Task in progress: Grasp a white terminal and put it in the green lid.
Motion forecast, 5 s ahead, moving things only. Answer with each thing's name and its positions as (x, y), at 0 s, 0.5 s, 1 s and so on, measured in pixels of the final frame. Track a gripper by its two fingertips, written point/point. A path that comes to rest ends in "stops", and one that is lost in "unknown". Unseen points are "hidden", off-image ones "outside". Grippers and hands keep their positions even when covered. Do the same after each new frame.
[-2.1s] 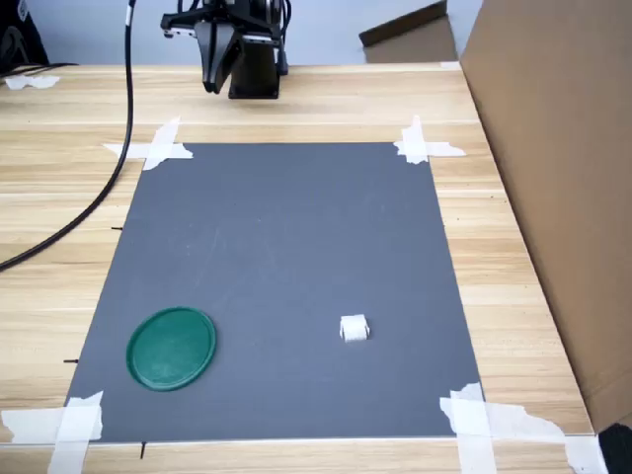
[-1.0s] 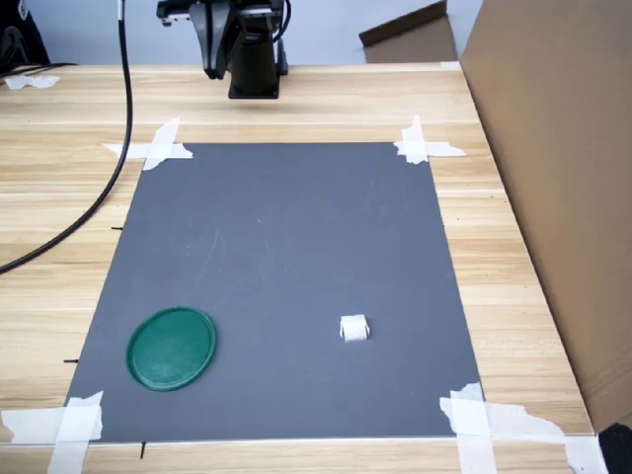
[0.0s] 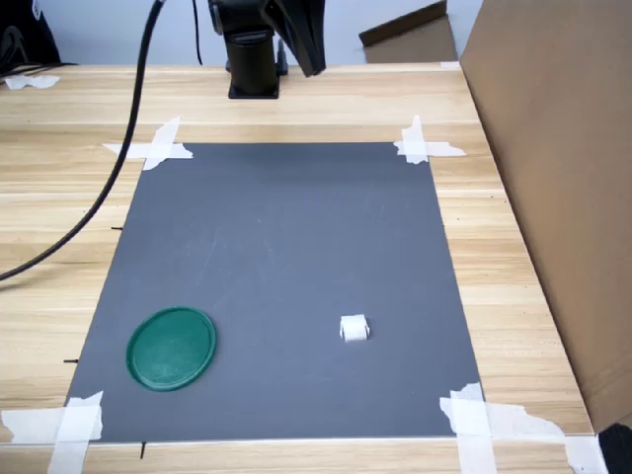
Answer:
gripper: (317, 75)/(317, 75) (323, 111)/(319, 112) (344, 121)/(282, 142) (376, 146)/(313, 180) (368, 226)/(309, 272) (385, 238)/(334, 288) (378, 278)/(330, 326) (378, 281)/(332, 330) (375, 299)/(335, 350) (373, 303)/(335, 354) (367, 312)/(342, 346)

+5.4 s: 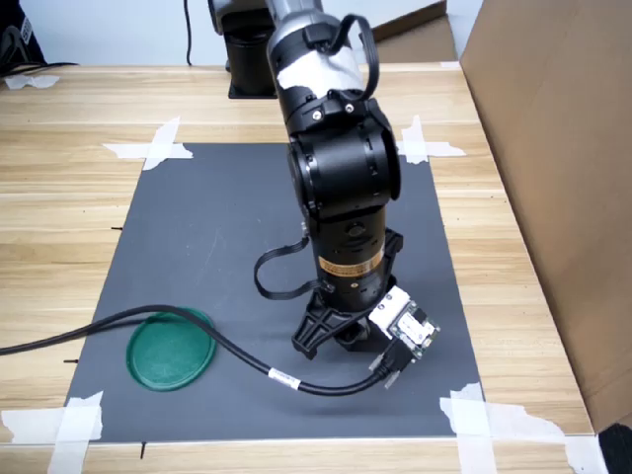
white terminal block: (357, 329) (358, 298) hidden hidden hidden hidden (177, 337) stops
gripper: (366, 315)/(344, 344) (366, 280)/(341, 309) (241, 283)/(200, 309) (184, 304)/(140, 327) (183, 327)/(144, 349) (194, 322)/(146, 349) (165, 329)/(109, 354) (119, 249)/(119, 249) (119, 122)/(119, 122) (178, 144)/(178, 144) (189, 81)/(188, 81)

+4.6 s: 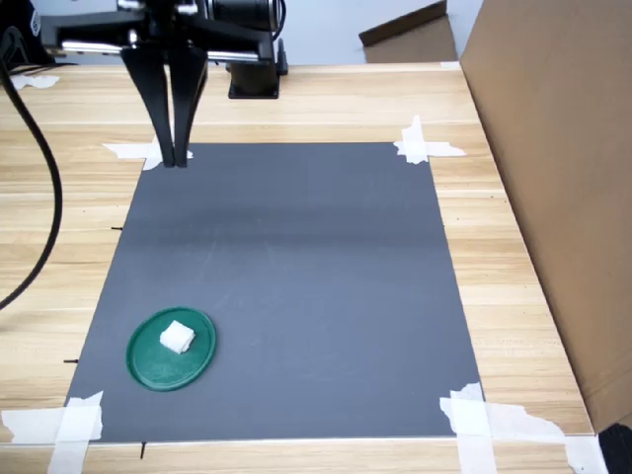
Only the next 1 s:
gripper: (178, 166)/(177, 166) (201, 76)/(201, 76) (227, 66)/(226, 66)

